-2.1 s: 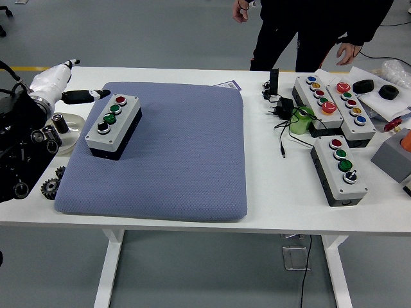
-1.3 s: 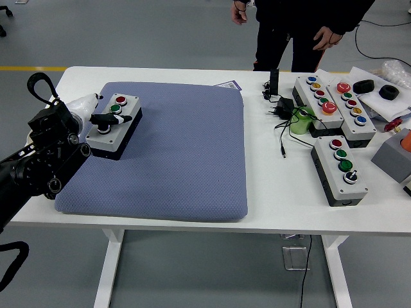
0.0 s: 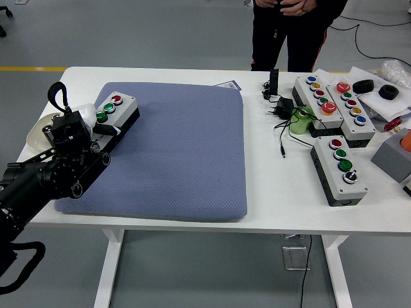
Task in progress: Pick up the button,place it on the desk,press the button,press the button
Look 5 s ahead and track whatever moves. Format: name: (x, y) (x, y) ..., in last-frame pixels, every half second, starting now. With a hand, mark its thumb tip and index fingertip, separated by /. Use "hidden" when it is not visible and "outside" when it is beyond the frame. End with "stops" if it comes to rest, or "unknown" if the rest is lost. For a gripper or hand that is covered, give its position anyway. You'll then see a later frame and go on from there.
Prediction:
grey four-button control box: (109, 124) (109, 114) (137, 109) (156, 138) (155, 149) (152, 153) (146, 157) stops
white and black robot hand: (120, 132)/(97, 109) (121, 122)/(98, 99) (142, 121)/(130, 89) (155, 151)/(161, 116) (154, 161)/(161, 127) (152, 166)/(158, 132) (145, 169)/(151, 136) (135, 160)/(150, 122) (128, 142)/(153, 98) (132, 125)/(154, 95) (132, 148)/(159, 123)
human hand on the left: (276, 3)/(273, 7) (280, 1)/(276, 4) (282, 3)/(286, 10) (281, 3)/(283, 11) (278, 3)/(277, 10) (269, 2)/(262, 12) (271, 5)/(266, 15) stops
human hand on the right: (283, 2)/(281, 11) (278, 0)/(274, 4) (269, 1)/(264, 3) (267, 1)/(262, 5) (265, 1)/(261, 8) (264, 1)/(264, 10) (270, 3)/(267, 15) stops

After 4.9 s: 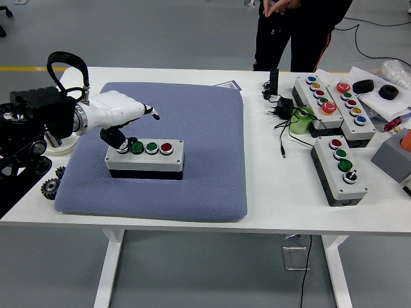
white and black robot hand: (130, 145)/(158, 118) (137, 157)/(163, 135) (141, 166)/(167, 143) (142, 170)/(168, 147) (140, 172)/(167, 148) (137, 159)/(161, 137) (130, 160)/(153, 141) (128, 167)/(150, 148) (130, 150)/(156, 126) (136, 51)/(122, 26) (86, 33)/(90, 33)
human hand on the left: (272, 4)/(266, 15) (273, 4)/(267, 15) (272, 4)/(266, 15) (272, 4)/(266, 15) (272, 4)/(266, 16) (273, 4)/(267, 16) (272, 4)/(266, 15) (272, 4)/(266, 15) (262, 3)/(256, 13) (245, 4)/(240, 15) (223, 19)/(212, 27)
human hand on the right: (271, 3)/(267, 16) (271, 3)/(268, 16) (271, 3)/(267, 16) (271, 3)/(267, 15) (271, 3)/(268, 16) (272, 3)/(268, 16) (271, 3)/(268, 15) (271, 3)/(268, 15) (261, 2)/(258, 14) (245, 3)/(241, 15) (212, 26)/(208, 45)

